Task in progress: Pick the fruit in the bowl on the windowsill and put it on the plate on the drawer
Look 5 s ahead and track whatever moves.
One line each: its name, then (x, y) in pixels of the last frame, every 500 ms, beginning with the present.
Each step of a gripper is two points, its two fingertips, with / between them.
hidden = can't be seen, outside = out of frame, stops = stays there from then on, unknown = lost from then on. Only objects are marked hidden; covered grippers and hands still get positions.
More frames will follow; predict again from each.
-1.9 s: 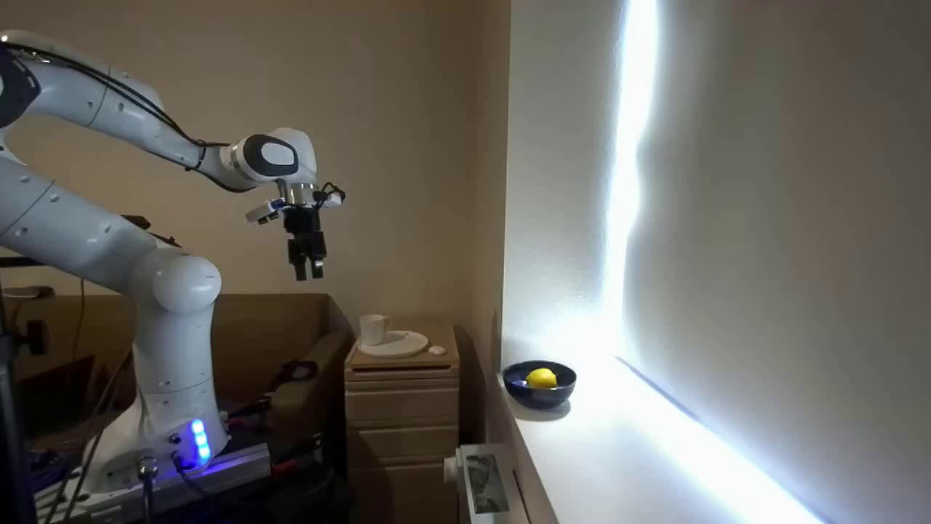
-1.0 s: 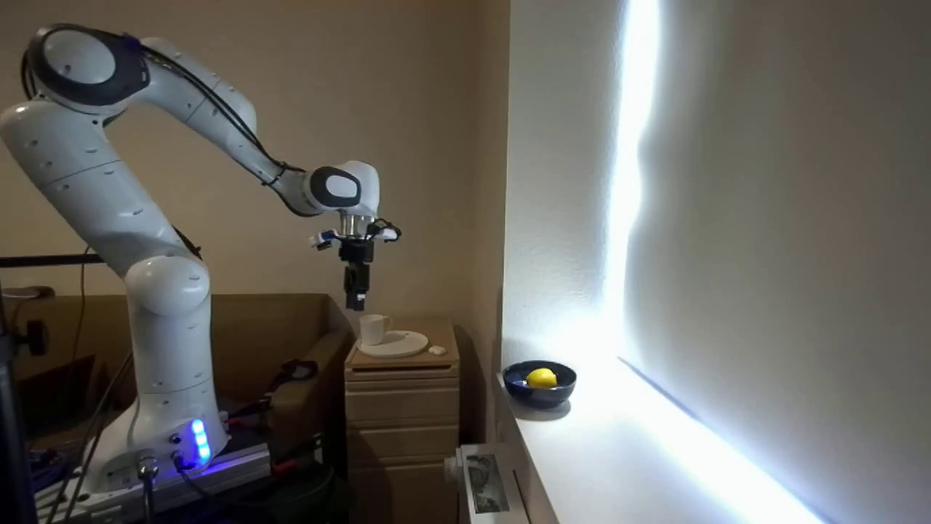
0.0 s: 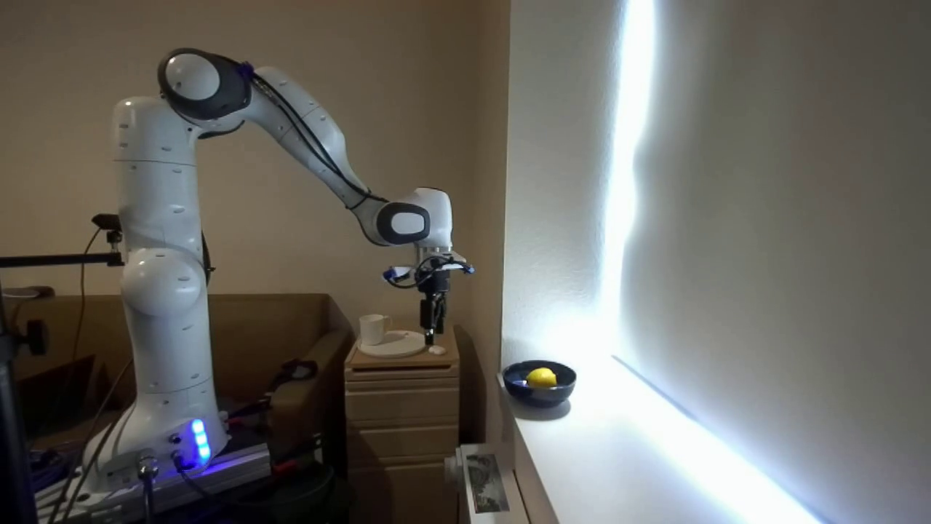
gripper: (432, 343)/(439, 334) (478, 356)/(494, 342) (480, 342)/(496, 329) (531, 358)/(543, 342) (528, 352)/(544, 336) (522, 363)/(539, 348) (523, 376)/(541, 362) (523, 385)/(543, 371) stops

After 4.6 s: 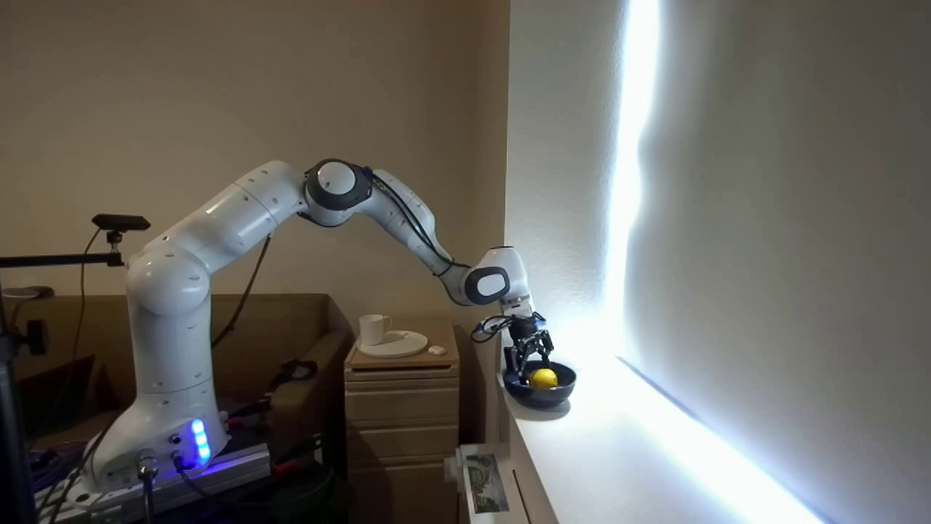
yellow lemon: (543, 380) (545, 378) (547, 377) (548, 367) (532, 325) (488, 291) (452, 279) (436, 271) (411, 255) (390, 275) (392, 300)
gripper: (526, 383)/(547, 370) (533, 384)/(550, 371) (536, 383)/(551, 372) (541, 374)/(556, 361) (532, 324)/(542, 308) (476, 297)/(481, 281) (456, 289)/(458, 272) (427, 276)/(425, 262) (410, 260)/(405, 248) (396, 280)/(390, 269) (397, 305)/(389, 298)

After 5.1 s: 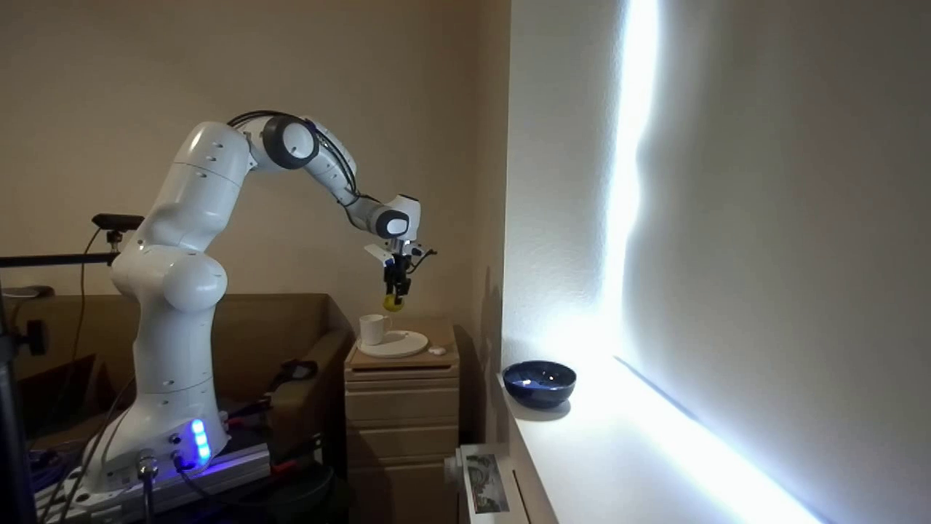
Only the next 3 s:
yellow lemon: (393, 303) (393, 307) (394, 311) (394, 315) (394, 331) (396, 336) (398, 340)
gripper: (399, 304)/(390, 297) (397, 312)/(388, 305) (399, 317)/(389, 313) (400, 318)/(391, 313) (399, 333)/(391, 328) stops

